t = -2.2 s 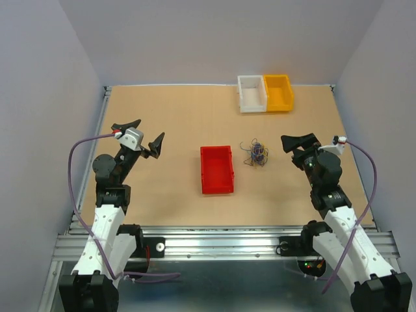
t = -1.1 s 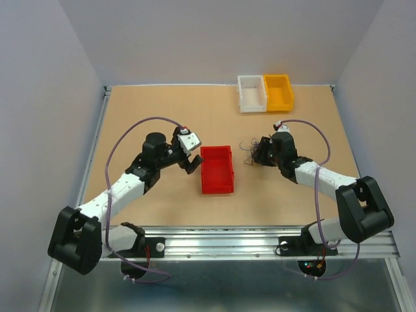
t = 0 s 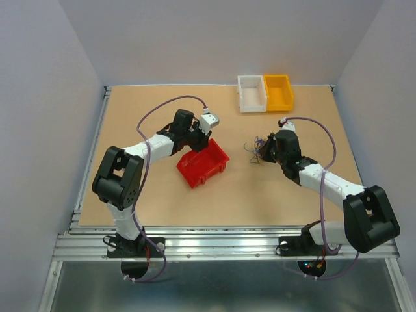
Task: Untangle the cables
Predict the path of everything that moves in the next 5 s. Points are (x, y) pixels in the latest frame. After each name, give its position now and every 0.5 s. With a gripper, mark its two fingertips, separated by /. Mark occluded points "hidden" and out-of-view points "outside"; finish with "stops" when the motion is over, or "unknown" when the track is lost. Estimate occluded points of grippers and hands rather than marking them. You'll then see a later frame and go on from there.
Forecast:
red plastic bin: (203, 163) (195, 147) (190, 140) stops
tangle of purple and yellow cables: (259, 150) (254, 153) (238, 160) (235, 160) (237, 160) (236, 160) (234, 159) (231, 160) (229, 160) (227, 164) (228, 166)
thin blue cable: (259, 150) (254, 152) (238, 159) (236, 159) (237, 159) (237, 160) (236, 160) (234, 160) (231, 160) (229, 164) (231, 165)
thin blue cable: (259, 150) (253, 152) (237, 159) (235, 159) (236, 159) (236, 160) (234, 161) (232, 161) (230, 161) (228, 164) (229, 165)
robot's left gripper: (206, 144)/(207, 145) (188, 123)/(192, 125) (168, 103)/(187, 111) (210, 124)/(224, 144) (218, 142)/(230, 158) (223, 145)/(232, 157) (227, 151)/(227, 151) (217, 137)/(217, 137) (225, 150)/(225, 150) (226, 153)/(226, 153) (226, 159)/(226, 159)
robot's right gripper: (260, 150)/(260, 150) (258, 150)/(258, 150) (234, 155)/(246, 153) (239, 157)/(251, 156) (243, 160)/(243, 160) (244, 157)/(244, 157) (265, 148)/(265, 148) (290, 139)/(300, 147) (246, 153)/(260, 151) (232, 162)/(244, 157) (236, 158)/(238, 157)

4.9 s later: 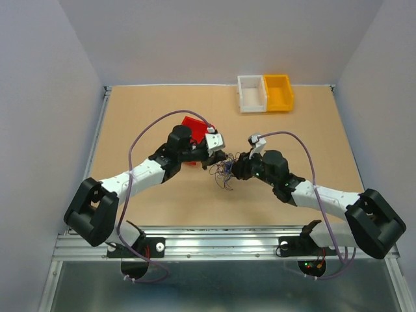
tangle of purple and yellow cables: (225, 169) (236, 157) (213, 152) (220, 173) (218, 173) (220, 173) (236, 155) (230, 160) (230, 157) (229, 151) (224, 155)
thin blue cable: (228, 168) (240, 156) (211, 151) (220, 172) (219, 172) (221, 170) (237, 153) (231, 158) (231, 156) (231, 153) (226, 156)
thin blue cable: (226, 168) (238, 157) (209, 151) (220, 173) (218, 173) (220, 171) (236, 153) (230, 159) (229, 157) (228, 154) (224, 157)
robot's left gripper: (228, 157)/(228, 157) (216, 150)/(216, 150) (196, 140)/(196, 140) (214, 157)/(214, 157) (214, 157)/(214, 157) (217, 160)/(217, 160) (215, 147)/(220, 168) (219, 146)/(224, 167) (227, 152)/(227, 152) (216, 142)/(216, 142) (218, 151)/(218, 151)
robot's right gripper: (228, 164)/(232, 163) (264, 148)/(266, 148) (274, 145)/(289, 154) (237, 158)/(250, 150) (222, 178)/(231, 164) (221, 172)/(223, 171) (239, 153)/(239, 153) (231, 162)/(231, 162) (242, 154)/(242, 154) (278, 149)/(293, 159) (233, 161)/(248, 152)

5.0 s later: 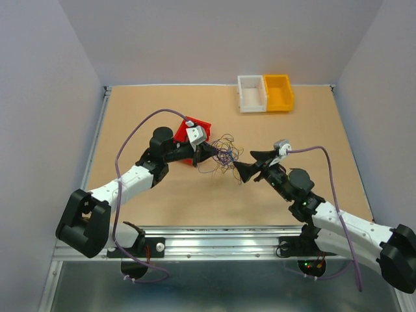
tangle of purple and yellow cables: (224, 155) (230, 159) (233, 161) (237, 159) (240, 149) (237, 152) (233, 168) stops
thin blue cable: (226, 156) (232, 158) (236, 159) (241, 157) (252, 146) (263, 150) (272, 165) (271, 167) stops
thin blue cable: (224, 157) (230, 159) (234, 160) (238, 158) (238, 148) (239, 152) (242, 169) stops
robot's left gripper: (218, 151)/(218, 151) (226, 158)/(226, 158) (229, 165)/(229, 165) (230, 168)/(230, 168) (224, 160)/(224, 160) (198, 131)/(198, 131) (209, 137)/(212, 144) (228, 145)/(234, 162) (245, 134)/(252, 151) (269, 150)/(271, 168) (264, 162)/(264, 162)
robot's right gripper: (233, 161)/(248, 152) (231, 161)/(246, 153) (235, 154)/(251, 151) (237, 153)/(241, 152) (270, 138)/(276, 142) (296, 143)/(305, 153) (295, 139)/(309, 152) (271, 144)/(288, 150) (291, 137)/(305, 151) (310, 138)/(322, 153) (309, 139)/(321, 154)

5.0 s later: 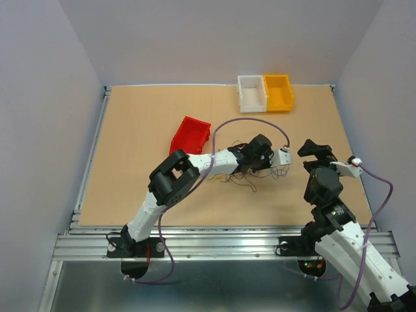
thin blue cable: (272, 169) (256, 123) (245, 118) (204, 120) (191, 126) (192, 133) (191, 138) (190, 139) stops
robot's left gripper: (264, 162)/(264, 162) (267, 98)/(267, 98) (253, 77)/(253, 77) (193, 108)/(193, 108) (178, 113)/(178, 113) (175, 123)/(175, 123) (186, 132)/(186, 132) (193, 134)/(193, 134) (195, 136)/(195, 136) (189, 131)/(195, 134) (188, 128)/(199, 135)
robot's right gripper: (309, 139)/(321, 154) (291, 141)/(305, 152) (264, 146)/(280, 147) (262, 147)/(277, 146) (262, 147)/(277, 146) (262, 147)/(277, 146) (262, 147)/(277, 146) (262, 147)/(277, 146) (262, 147)/(277, 146) (262, 147)/(277, 146) (256, 147)/(271, 148)

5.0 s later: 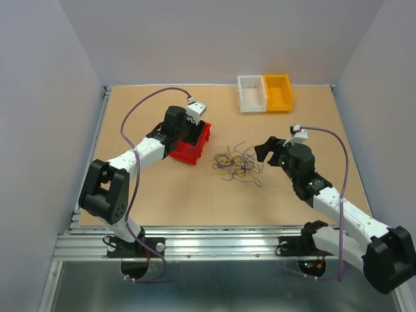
thin blue cable: (246, 162) (246, 162) (246, 162) (246, 162) (246, 162) (246, 162) (246, 162) (247, 160) (250, 153) (248, 155) (250, 151)
robot's left gripper: (189, 129)/(201, 136) (196, 131)/(206, 141) (198, 129)/(208, 141) (199, 129)/(209, 140) (199, 129)/(209, 140) (199, 129)/(209, 141) (198, 129)/(208, 141) (199, 130)/(209, 141) (221, 141)/(229, 156) (244, 144)/(250, 161) (254, 149)/(257, 155)
robot's right gripper: (255, 147)/(270, 148) (256, 149)/(273, 156) (259, 156)/(272, 164) (255, 147)/(265, 157) (253, 150)/(261, 157) (261, 145)/(272, 158) (253, 150)/(262, 162) (256, 153)/(256, 153) (260, 137)/(260, 137) (253, 140)/(253, 140) (261, 137)/(261, 137)

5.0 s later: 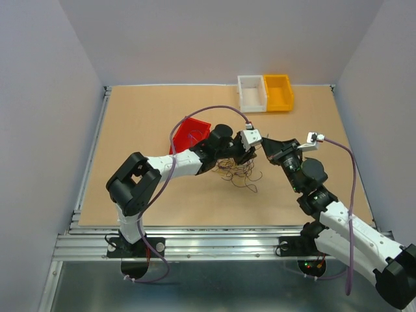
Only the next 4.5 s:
thin blue cable: (250, 151) (250, 147) (229, 138) (197, 126) (182, 121) (187, 122) (196, 126) (197, 128) (193, 130) (190, 133)
robot's left gripper: (254, 150)/(257, 155) (255, 146)/(255, 146) (235, 126)/(235, 126) (184, 103)/(184, 103) (175, 110)/(175, 110) (183, 112)/(183, 112) (191, 114)/(191, 114) (188, 119)/(188, 119) (181, 125)/(181, 125) (181, 126)/(181, 126)
robot's right gripper: (261, 137)/(261, 137) (263, 140)/(268, 143) (233, 150)/(245, 149) (234, 152)/(245, 149) (235, 151)/(247, 149) stops

